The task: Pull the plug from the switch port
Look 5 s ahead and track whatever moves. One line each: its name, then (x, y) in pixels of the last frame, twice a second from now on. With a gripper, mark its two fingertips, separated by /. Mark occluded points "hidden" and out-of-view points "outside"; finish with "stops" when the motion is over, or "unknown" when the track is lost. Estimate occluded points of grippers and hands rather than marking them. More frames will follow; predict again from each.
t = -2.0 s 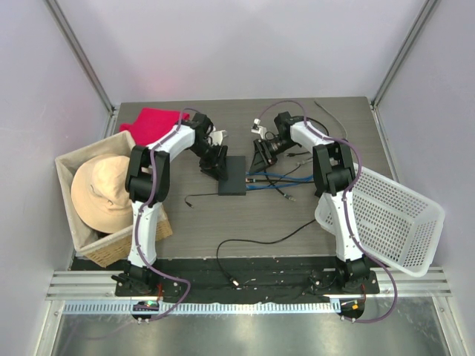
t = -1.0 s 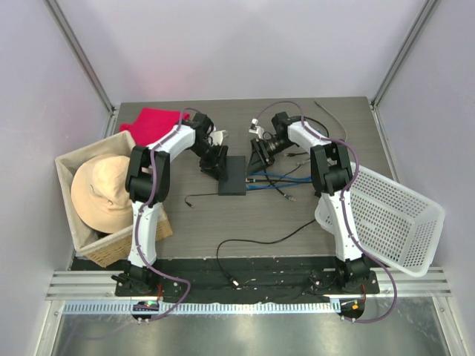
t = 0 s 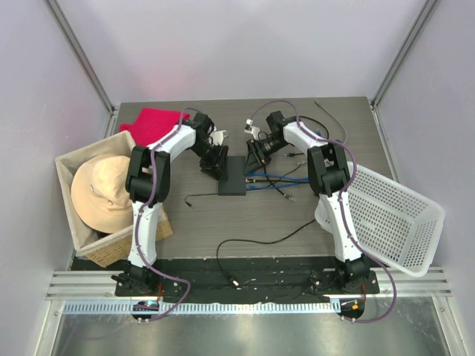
blue ethernet cable: (305, 175) (305, 175) (306, 177) (307, 179) (307, 179) (307, 180) (307, 181) (308, 181) (314, 171) (312, 160) (311, 161)
robot's right gripper: (244, 174)/(247, 174) (244, 174)/(247, 174) (248, 176)/(249, 176) (251, 179)/(252, 179) (250, 177)/(251, 177) (252, 180)/(253, 180) (253, 179)/(254, 179) (254, 180)/(255, 181) (275, 156)/(276, 156) (304, 121)/(312, 121) (263, 166)/(264, 166)

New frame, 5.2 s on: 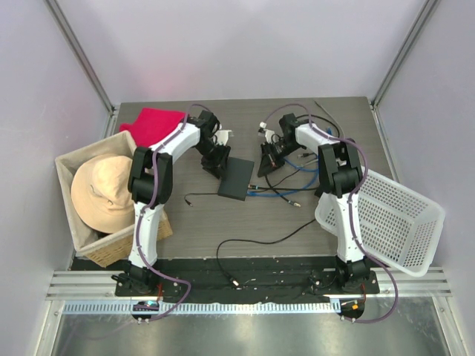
robot's right gripper: (260, 175)/(260, 175) (244, 161)/(245, 161) (249, 161)/(253, 161) (251, 174)/(254, 175) (249, 184)/(252, 184) (246, 185)/(249, 186) (247, 186)/(248, 187) (246, 187)/(248, 187) (246, 186)/(248, 187) (247, 186)/(248, 186) (261, 177)/(263, 176)

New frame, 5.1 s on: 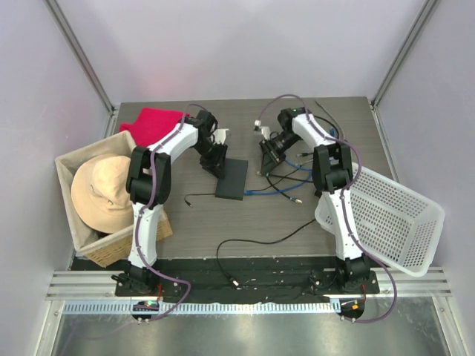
black ethernet cable: (298, 167) (307, 157) (312, 155) stops
robot's right gripper: (263, 173)/(264, 173) (304, 117)/(307, 117) (282, 117)/(292, 115) (254, 174)/(257, 172) (254, 191)/(256, 190) (247, 195)/(250, 194) stops

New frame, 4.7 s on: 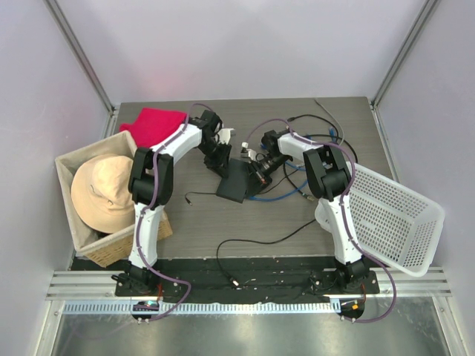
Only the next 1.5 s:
blue ethernet cable: (298, 181) (308, 177) (311, 166) (310, 165)
robot's left gripper: (225, 176)/(228, 177) (227, 177)/(230, 177) (226, 174)/(228, 174) (212, 125)/(230, 132)
robot's right gripper: (249, 196)/(249, 196) (256, 197)/(256, 197) (270, 177)/(273, 175) (272, 93)/(292, 89)

